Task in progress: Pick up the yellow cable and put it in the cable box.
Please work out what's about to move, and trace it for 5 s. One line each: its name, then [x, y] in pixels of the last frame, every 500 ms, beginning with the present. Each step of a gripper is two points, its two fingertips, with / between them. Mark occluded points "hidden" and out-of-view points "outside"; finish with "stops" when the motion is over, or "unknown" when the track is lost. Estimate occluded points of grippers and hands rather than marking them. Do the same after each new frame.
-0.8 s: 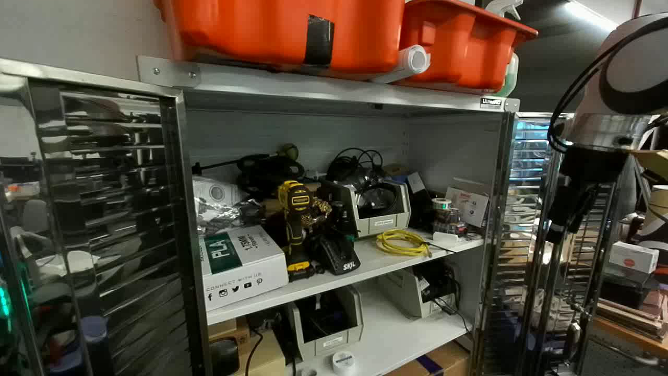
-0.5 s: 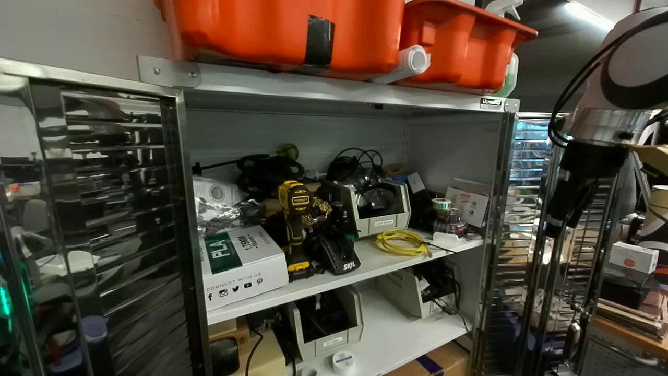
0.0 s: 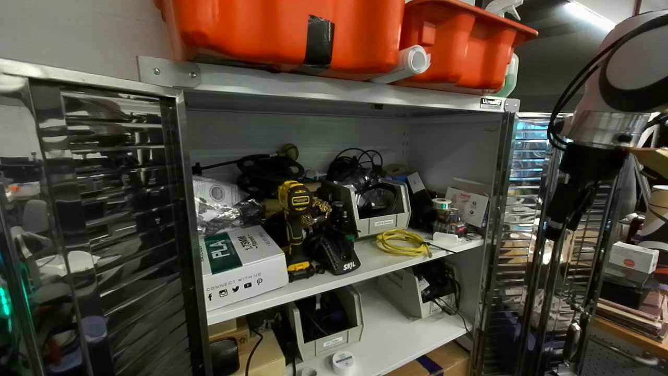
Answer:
coiled yellow cable: [403, 243] [403, 243] [403, 243] [403, 243] [403, 243] [403, 243] [403, 243] [405, 243] [408, 245] [416, 248] [427, 247]
gripper: [568, 229]/[552, 239] [547, 240]/[531, 252] [511, 252]/[487, 260] [485, 257]/[456, 257] [466, 250]/[436, 247] [451, 245]/[422, 241] [443, 250]/[414, 247] [437, 252]/[417, 250] [431, 251]/[426, 251] [439, 252]/[434, 252] [451, 246]/[446, 247]

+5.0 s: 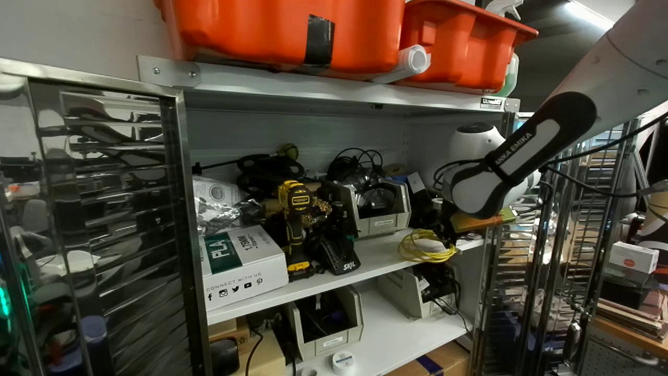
coiled yellow cable: [427, 247] [425, 227] [414, 204] [398, 185] [384, 182] [376, 180] [376, 185] [376, 191] stops
gripper: [451, 246]/[446, 247] [448, 228]/[443, 228] [443, 205]/[438, 205] [421, 189]/[417, 188] [405, 182]/[401, 181] [396, 186]/[392, 185] [400, 188]/[385, 186] [410, 182]/[384, 180] [418, 199]/[390, 199] [438, 216]/[409, 219] [472, 234]/[442, 240]

